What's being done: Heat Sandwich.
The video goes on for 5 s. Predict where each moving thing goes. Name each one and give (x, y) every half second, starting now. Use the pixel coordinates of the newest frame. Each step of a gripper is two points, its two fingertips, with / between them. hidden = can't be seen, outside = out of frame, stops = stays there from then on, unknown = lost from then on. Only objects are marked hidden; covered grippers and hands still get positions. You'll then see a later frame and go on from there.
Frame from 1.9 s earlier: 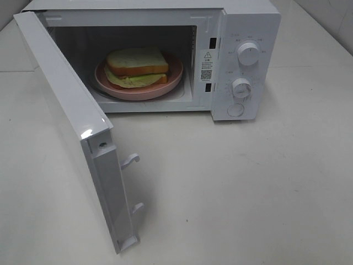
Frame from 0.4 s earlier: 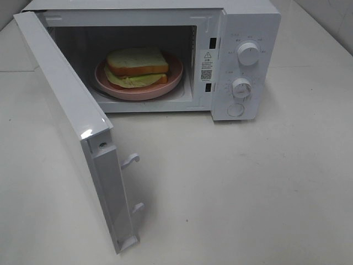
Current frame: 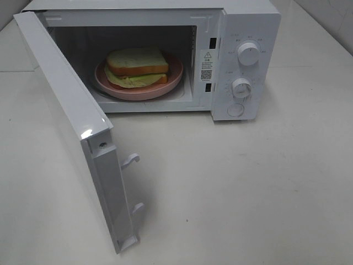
white microwave door: (73, 121) (73, 121) (73, 121) (73, 121) (73, 121) (73, 121) (92, 112) (117, 92) (125, 79) (126, 74) (126, 71)
left gripper: outside outside outside outside (5, 86)/(14, 119) (25, 90)/(28, 123) (63, 95)/(63, 108) (104, 88)/(106, 95) (136, 76)/(139, 82) (157, 64)/(161, 70) (176, 53)/(180, 58)

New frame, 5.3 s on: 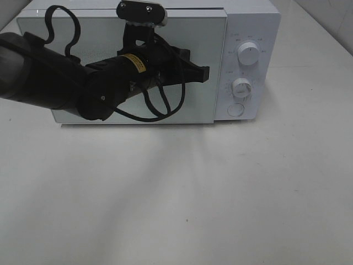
left gripper: (185, 52)/(189, 57) (185, 52)/(190, 57) (185, 52)/(190, 58) (174, 73)/(181, 85) (163, 94)/(172, 112) (133, 104)/(145, 129) (53, 82)/(66, 118) outside outside outside outside

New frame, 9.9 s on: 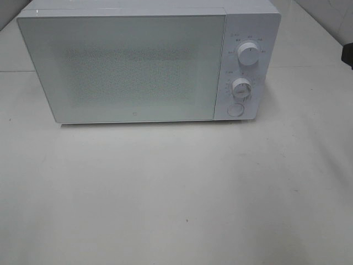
right gripper: (344, 46)/(352, 50) (325, 36)/(352, 38) (298, 57)/(337, 59) (273, 78)/(322, 80) (256, 96)/(302, 97) (245, 106)/(290, 107) (243, 101)/(286, 102) (239, 91)/(275, 92) (229, 78)/(263, 79) (222, 88)/(256, 88) (224, 85)/(256, 86)

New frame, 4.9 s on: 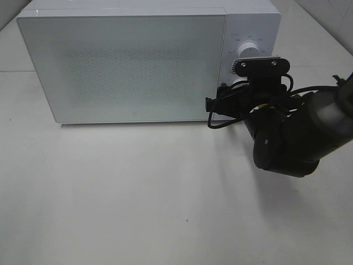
right gripper: (223, 86)/(257, 86) (227, 84)/(254, 86) (232, 86)/(250, 87) (232, 84)/(250, 90) (234, 81)/(248, 94) (238, 79)/(244, 96) (241, 78)/(241, 97) (243, 78)/(240, 97) (243, 77)/(240, 97) (242, 72)/(237, 106) (233, 66)/(231, 106)

